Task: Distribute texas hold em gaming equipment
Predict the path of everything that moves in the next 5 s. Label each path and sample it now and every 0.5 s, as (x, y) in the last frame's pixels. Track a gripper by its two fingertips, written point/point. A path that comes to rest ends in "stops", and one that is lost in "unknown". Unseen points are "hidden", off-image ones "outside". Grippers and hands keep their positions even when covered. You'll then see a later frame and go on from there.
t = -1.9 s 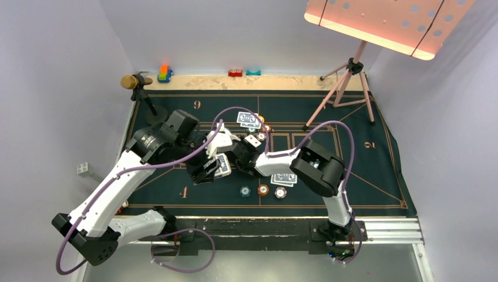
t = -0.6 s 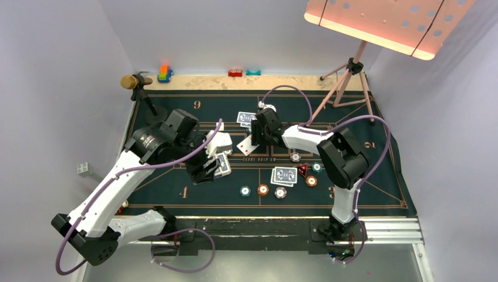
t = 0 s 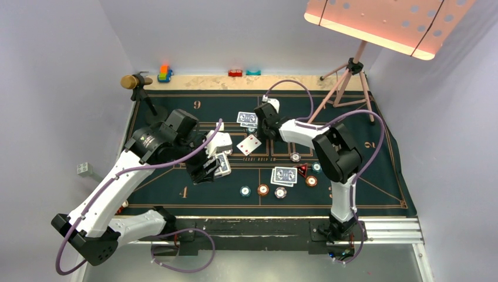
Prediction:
playing card with black pips: (222, 165) (222, 165) (222, 165) (222, 165) (222, 165) (222, 165) (224, 164) (225, 162) (226, 161) (229, 160) (232, 160)
robot's right gripper: (262, 134)/(266, 134) (266, 139)/(273, 139) (260, 140)/(266, 140) (250, 140)/(255, 140) (245, 141)/(250, 141) (241, 139)/(256, 137) (235, 157)/(245, 154) (225, 161)/(232, 159) (223, 158)/(228, 158) (229, 156)/(231, 156) (235, 152)/(239, 152)

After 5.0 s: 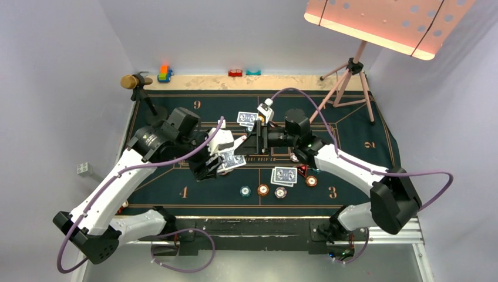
playing card with black pips: (233, 160) (234, 160) (236, 159) (243, 157) (249, 150) (256, 132) hidden hidden hidden hidden hidden
robot's right gripper: (235, 152)/(239, 152) (229, 159)/(234, 159) (238, 152)/(240, 152) (247, 150)/(249, 150) (254, 142)/(254, 142) (262, 120)/(262, 120) (249, 123)/(249, 123) (253, 133)/(253, 133) (247, 137)/(247, 137) (238, 152)/(248, 145) (243, 143)/(255, 139)

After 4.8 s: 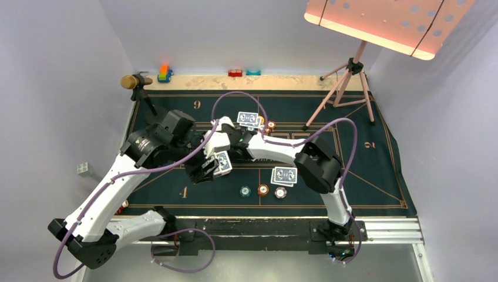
playing card with many red pips: (222, 163) (222, 163) (222, 163) (222, 163) (222, 162) (224, 161) (226, 159) (227, 159) (230, 158) stops
robot's right gripper: (232, 154)/(244, 146) (261, 138)/(271, 138) (253, 144)/(261, 144) (250, 144)/(257, 145) (247, 130)/(263, 130) (236, 155)/(244, 152) (225, 155)/(232, 155) (226, 157)/(230, 157) (234, 154)/(237, 155) (227, 160)/(233, 160) (231, 156)/(233, 156)

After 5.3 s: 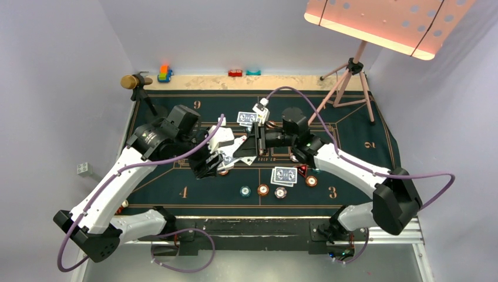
playing card with many red pips: (232, 153) (245, 147) (258, 139) hidden (252, 140) (245, 142) (247, 147) (251, 153) (253, 156) stops
robot's right gripper: (234, 154)/(235, 154) (247, 144)/(247, 144) (260, 137)/(260, 137) (258, 132)/(258, 132) (260, 140)/(260, 140) (252, 147)/(252, 147) (242, 155)/(250, 149) (245, 157)/(255, 150) (248, 155)/(258, 152) (255, 145)/(265, 142) (239, 154)/(245, 152)

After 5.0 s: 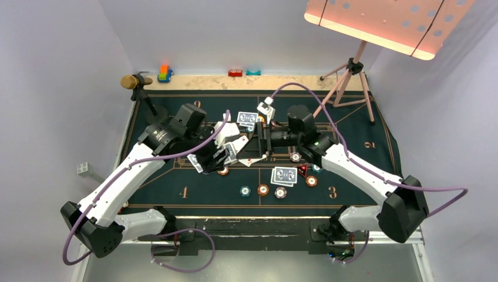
blue-backed playing card: (228, 153) (228, 155) (228, 157) (229, 157) (230, 156) (231, 153) (237, 150) (251, 144) (254, 155) (258, 154) (261, 150)
robot's right gripper: (237, 156)/(243, 153) (228, 157)/(236, 157) (225, 152)/(230, 153) (228, 152)/(230, 152) (234, 147)/(240, 149) (229, 155)/(234, 156) (239, 149)/(240, 149) (253, 140)/(254, 140) (258, 151)/(258, 151) (261, 152)/(261, 152) (262, 146)/(263, 146)

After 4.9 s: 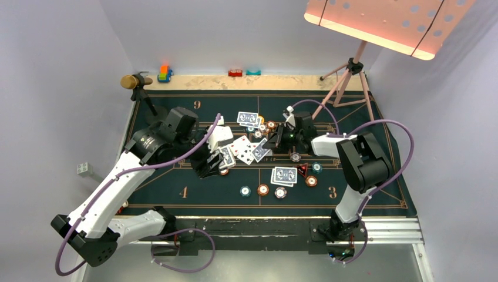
blue-backed playing card: (261, 150) (258, 152) (258, 156) stops
blue-backed playing card: (226, 157) (226, 157) (226, 157) (226, 157) (226, 157) (226, 157) (227, 157) (228, 155) (232, 154) (235, 152) (239, 150)
robot's right gripper: (263, 146)/(263, 146) (260, 148)/(261, 149) (257, 150)/(264, 153) (263, 150)/(273, 153) (245, 139)/(254, 138) (223, 152)/(230, 149) (222, 156)/(228, 156) (226, 156)/(230, 156) (235, 151)/(237, 151) (244, 147)/(244, 147) (249, 146)/(249, 147)

